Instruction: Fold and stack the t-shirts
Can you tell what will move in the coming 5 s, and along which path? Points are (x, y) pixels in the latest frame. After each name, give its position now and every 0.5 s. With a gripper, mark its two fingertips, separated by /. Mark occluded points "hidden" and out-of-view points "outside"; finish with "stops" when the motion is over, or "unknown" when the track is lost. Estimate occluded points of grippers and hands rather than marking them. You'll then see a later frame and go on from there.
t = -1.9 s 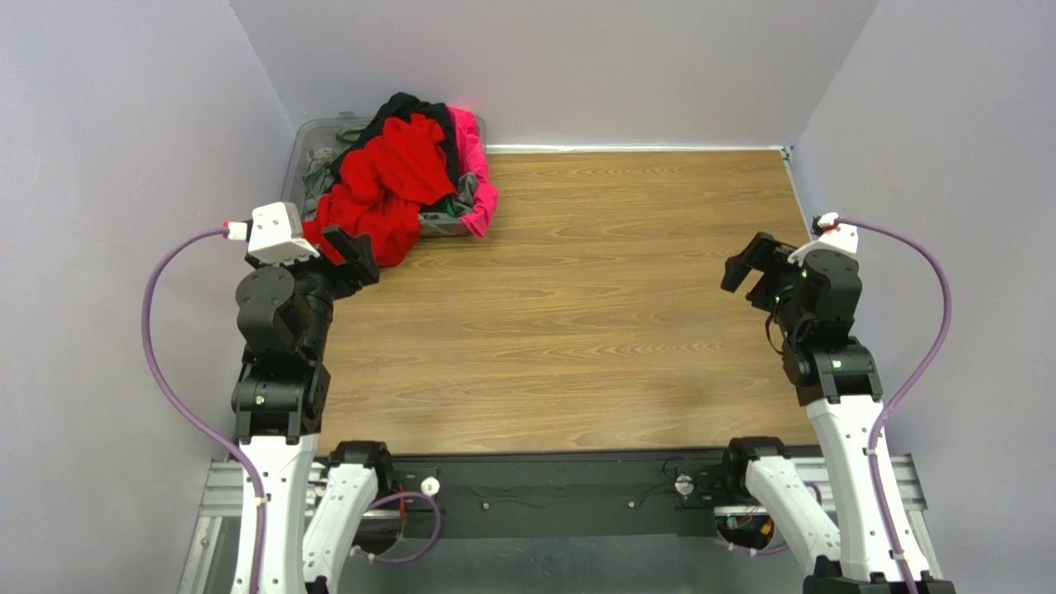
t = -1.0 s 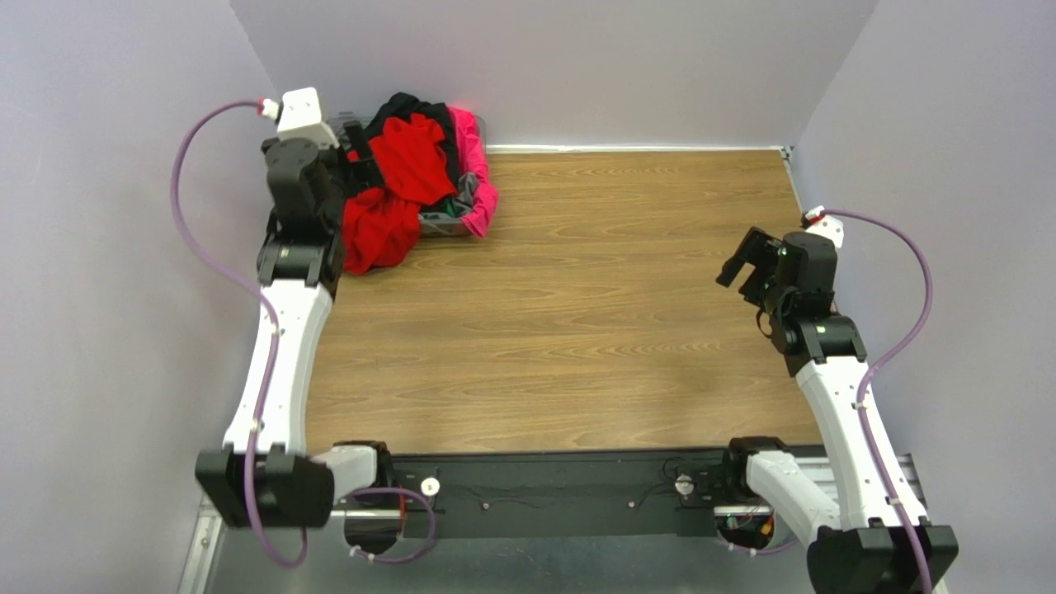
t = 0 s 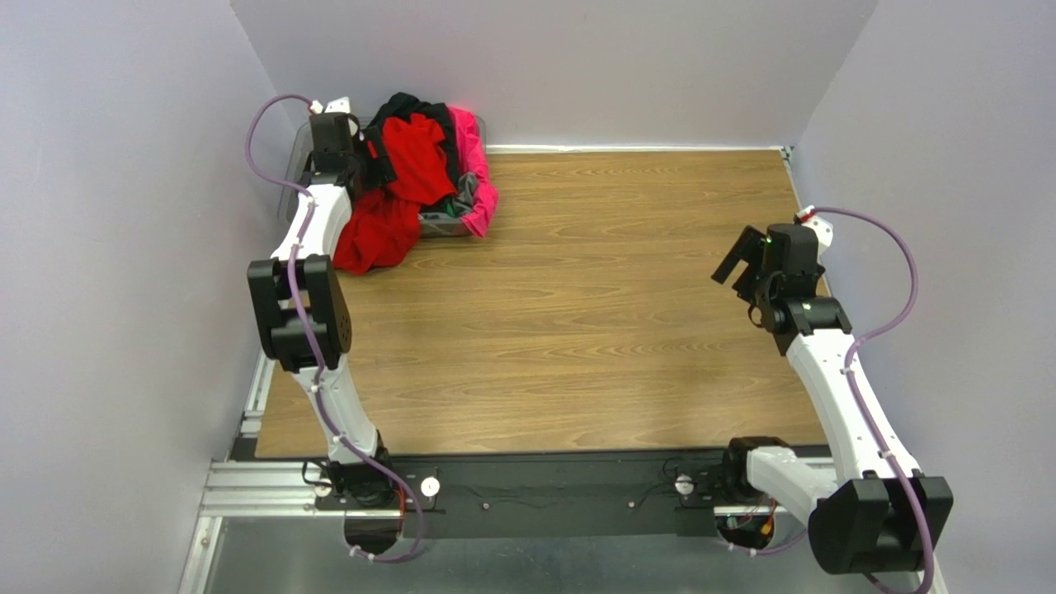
red t-shirt: (384, 191) (386, 189) (385, 179) (375, 164) (430, 187) (551, 267) (581, 312) stops
left gripper: (393, 178)/(371, 137) (383, 191)/(364, 158) (366, 164)/(353, 146) (338, 122)/(329, 109) (412, 91)/(404, 80) (554, 131)/(549, 121) (518, 274)/(503, 216) (522, 327)/(497, 280) (548, 313)/(525, 266) (569, 299)/(547, 251) (604, 282)/(589, 235)
right gripper: (714, 279)/(738, 294) (710, 275)/(734, 289) (711, 270)/(735, 284) (716, 257)/(740, 273) (726, 248)/(752, 267) (734, 259)/(761, 279) (708, 309)/(737, 323) (686, 310)/(723, 327) (667, 322)/(703, 335) (651, 330)/(688, 345) (642, 336)/(675, 347)

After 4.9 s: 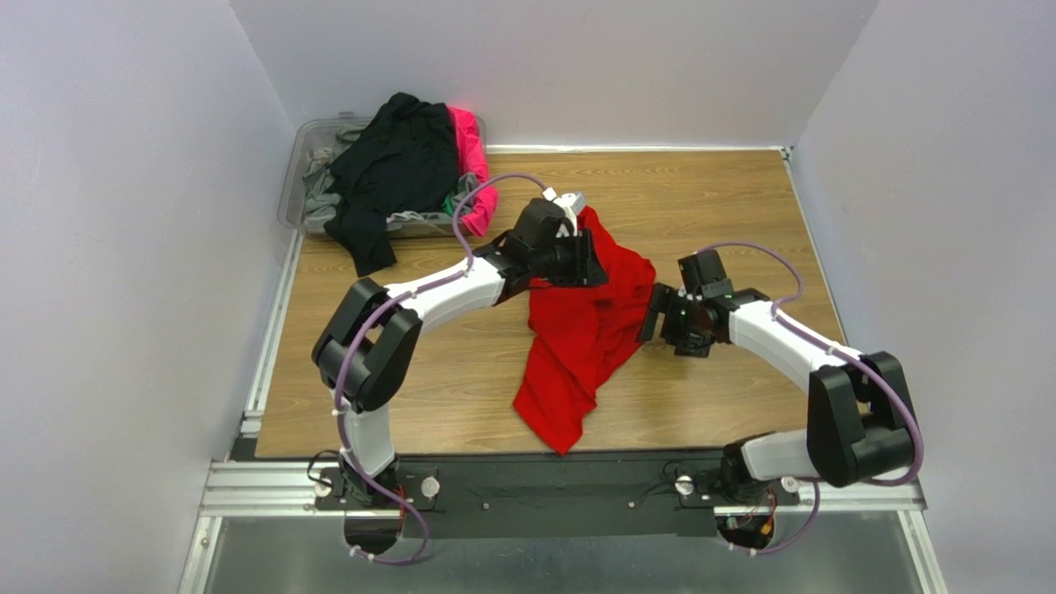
red t-shirt: (581, 312) (581, 312) (581, 312) (581, 312) (581, 312) (581, 311) (587, 294) (607, 211) (576, 193) (573, 255) (594, 186)
left gripper: (606, 280)/(589, 233) (598, 288)/(590, 243) (594, 295)/(591, 250) (593, 301)/(592, 257) (594, 296)/(595, 268) (591, 270)/(593, 256) (579, 180)/(574, 168) (533, 97)/(529, 86) (362, 77)/(355, 64) (433, 55)/(428, 44) (483, 30)/(479, 18)
right gripper: (642, 338)/(676, 350) (644, 327)/(668, 336) (647, 326)/(662, 332) (648, 330)/(658, 333) (648, 331)/(657, 334) (652, 330)/(661, 333) (672, 289)/(678, 294) (723, 204)/(730, 211) (873, 123)/(881, 129) (791, 147)/(798, 153) (771, 112)/(777, 118)

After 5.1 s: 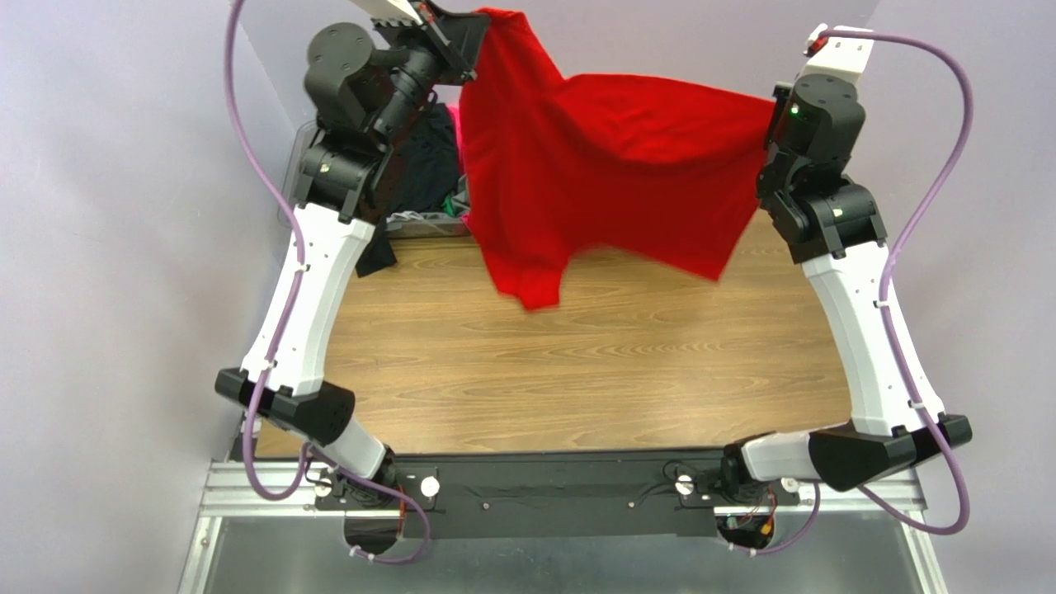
red t-shirt: (599, 165) (610, 137) (606, 236) (604, 304) (609, 321) (610, 325) (610, 325) (611, 308) (612, 279) stops
left gripper: (488, 25)/(485, 13) (408, 46)/(403, 35) (317, 54)/(309, 43) (548, 104)/(544, 92) (573, 148)/(546, 109) (551, 262)/(536, 213) (543, 299)/(534, 250) (542, 273)/(535, 225) (549, 242)/(545, 195) (551, 242)/(549, 190) (542, 331)/(539, 276)
right gripper: (772, 101)/(779, 107) (896, 92)/(904, 99) (993, 91)/(1003, 97) (766, 200)/(774, 203) (737, 201)/(764, 208) (698, 267)/(731, 281) (683, 297)/(721, 316) (681, 280)/(720, 300) (678, 247)/(717, 268) (683, 239)/(721, 261) (695, 268)/(736, 294)

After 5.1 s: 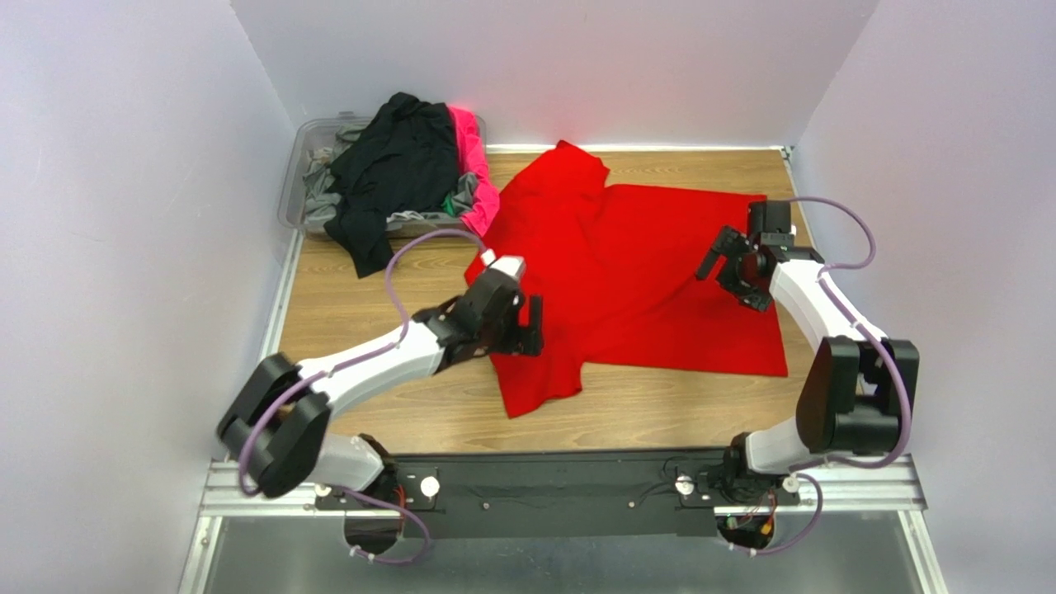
left gripper: (540, 353)/(536, 297) (535, 406)/(528, 346) (528, 411)/(528, 371) (528, 412)/(531, 391) (520, 411)/(525, 396) (515, 409)/(520, 396) (514, 408)/(519, 395) (513, 405)/(518, 392) (513, 403)/(518, 390) (510, 392)/(514, 380) (512, 369)/(515, 358)
right gripper: (698, 276)/(739, 302) (700, 289)/(742, 315) (700, 295)/(742, 320) (700, 295)/(742, 320) (714, 301)/(757, 330) (742, 316)/(787, 354) (755, 332)/(792, 370) (757, 343)/(785, 372) (762, 350)/(780, 369) (762, 352)/(774, 367) (761, 344)/(772, 358)

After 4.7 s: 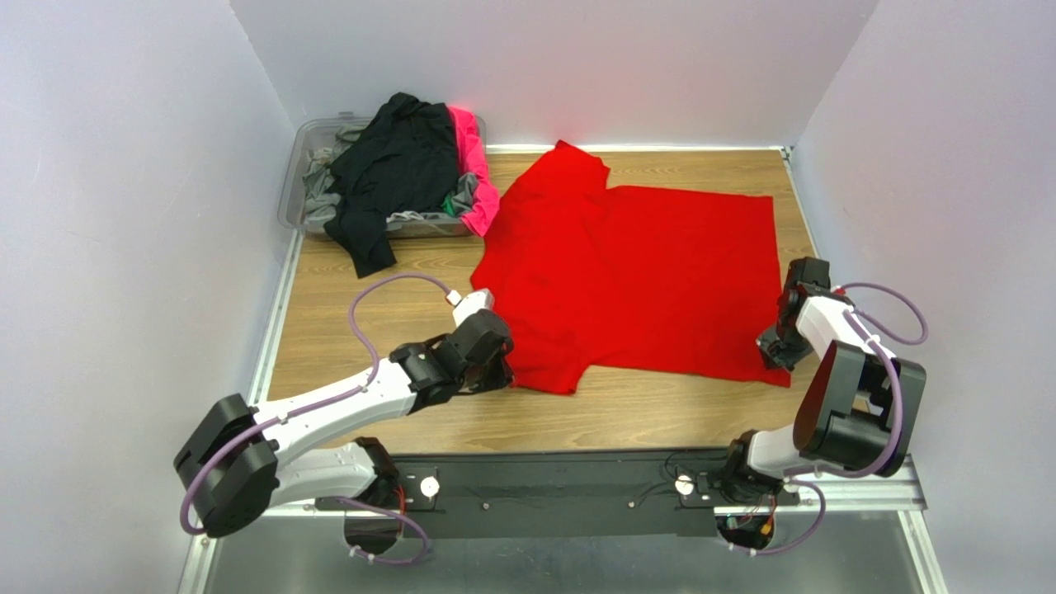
red t-shirt: (620, 274) (621, 271) (622, 266) (622, 254) (622, 247) stops
left gripper: (508, 384)/(512, 373) (515, 355)/(518, 345) (522, 321)/(525, 311) (531, 270)/(533, 260) (527, 237)/(528, 227) (522, 230)/(524, 219) (536, 226)/(530, 189) (530, 255)/(518, 204) (509, 297)/(497, 250) (499, 305)/(491, 263) (493, 304)/(487, 277)
right gripper: (761, 351)/(772, 366) (761, 338)/(772, 352) (762, 323)/(773, 336) (765, 304)/(775, 317) (764, 288)/(774, 301) (760, 273)/(772, 288) (751, 257)/(779, 280) (745, 269)/(784, 294) (743, 292)/(786, 317) stops

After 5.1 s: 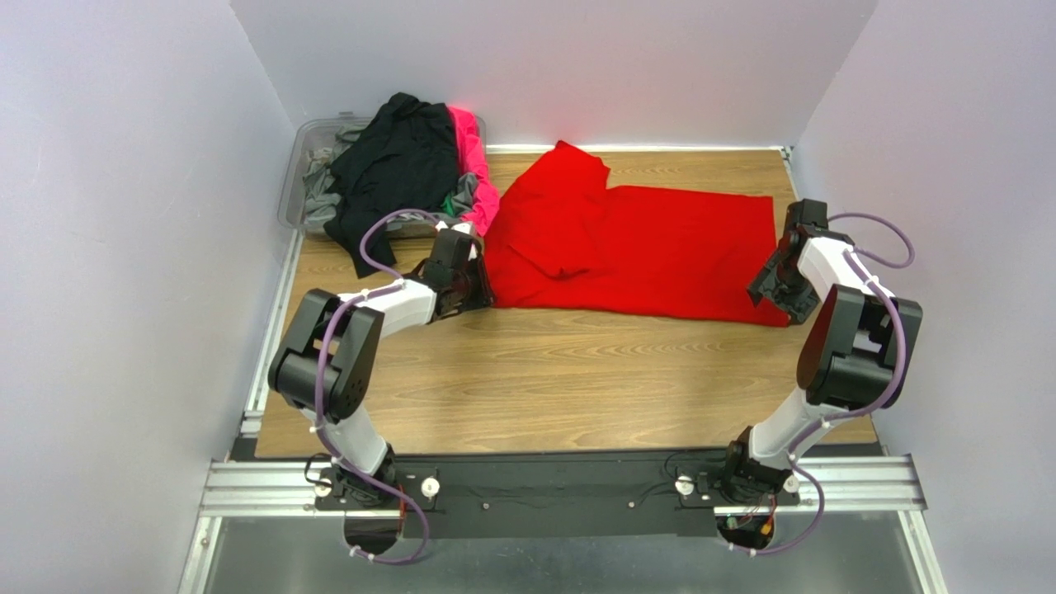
red t-shirt: (620, 244) (618, 245) (617, 246) (617, 248) (618, 259) (618, 276) (616, 292) stops
left gripper: (492, 304)/(487, 282) (485, 302)/(482, 286) (481, 300)/(478, 288) (480, 299)/(478, 287) (476, 308)/(474, 297) (470, 325)/(466, 314) (467, 336)/(449, 304) (479, 323)/(452, 276) (533, 327)/(518, 278) (557, 326)/(547, 281) (555, 323)/(549, 291)
right gripper: (751, 297)/(790, 320) (753, 302)/(789, 324) (754, 306)/(787, 327) (756, 311)/(780, 328) (758, 322)/(772, 337) (763, 334)/(773, 347) (759, 339)/(788, 361) (752, 333)/(800, 370) (751, 320)/(798, 357) (750, 314)/(796, 350) (748, 314)/(794, 349)

